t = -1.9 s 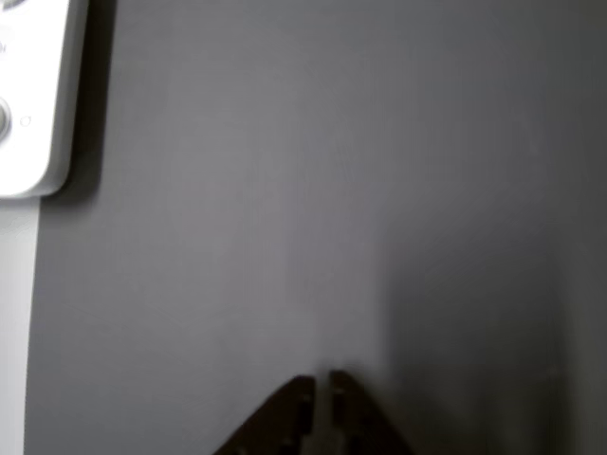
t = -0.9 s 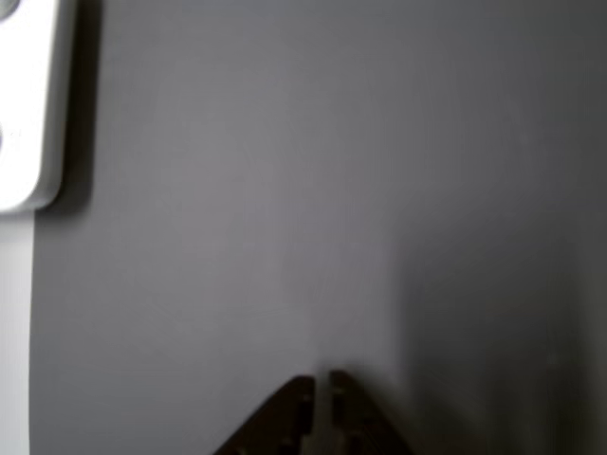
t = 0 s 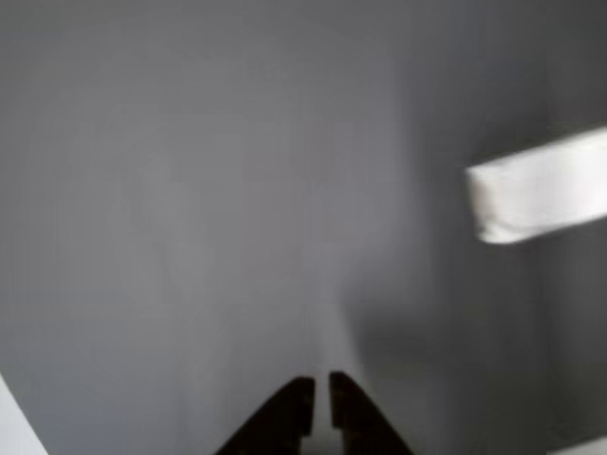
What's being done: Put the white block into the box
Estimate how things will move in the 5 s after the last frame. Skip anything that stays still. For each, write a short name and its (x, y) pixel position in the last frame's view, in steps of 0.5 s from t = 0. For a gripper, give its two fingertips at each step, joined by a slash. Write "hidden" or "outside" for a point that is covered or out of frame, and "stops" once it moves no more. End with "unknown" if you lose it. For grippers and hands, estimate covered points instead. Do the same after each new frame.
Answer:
white block: (550, 185) (398, 182) (289, 295) (308, 312) (306, 321) (292, 324) (277, 328) (287, 316) (274, 299) (252, 277) (239, 276)
black gripper: (306, 378)/(337, 373) (306, 378)/(337, 373) (306, 379)/(337, 373) (306, 379)/(337, 373) (306, 379)/(337, 373) (306, 378)/(337, 372) (306, 377)/(337, 372) (240, 369)/(336, 370) (151, 373)/(336, 370) (121, 377)/(335, 370) (117, 378)/(335, 370)

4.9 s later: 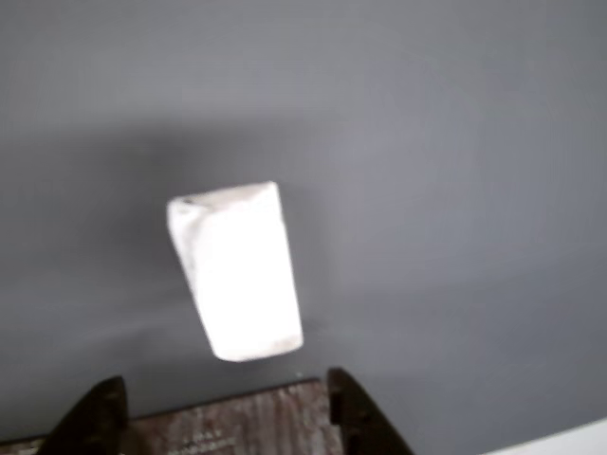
white block: (238, 269) (242, 306) (247, 342) (241, 359) (239, 361) (278, 362) stops
black gripper: (118, 378)/(335, 370) (115, 379)/(335, 369) (113, 379)/(336, 369) (112, 379)/(335, 369) (145, 374)/(335, 369) (214, 366)/(342, 370) (218, 366)/(343, 370) stops

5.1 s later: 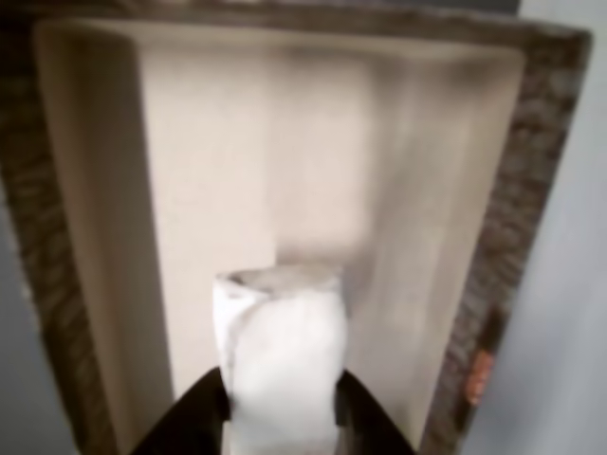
white block: (282, 362) (280, 362) (270, 363) (277, 360) (265, 303) (290, 279) (375, 305) (481, 370) hidden hidden hidden
black gripper: (219, 368)/(342, 371) (216, 368)/(342, 371) (201, 368)/(338, 370) (179, 370)/(336, 370) (142, 375)/(335, 370) (129, 377)/(335, 370) (161, 372)/(335, 370) (239, 368)/(336, 370) (265, 371)/(336, 371) (291, 375)/(336, 371) (306, 377)/(337, 372)

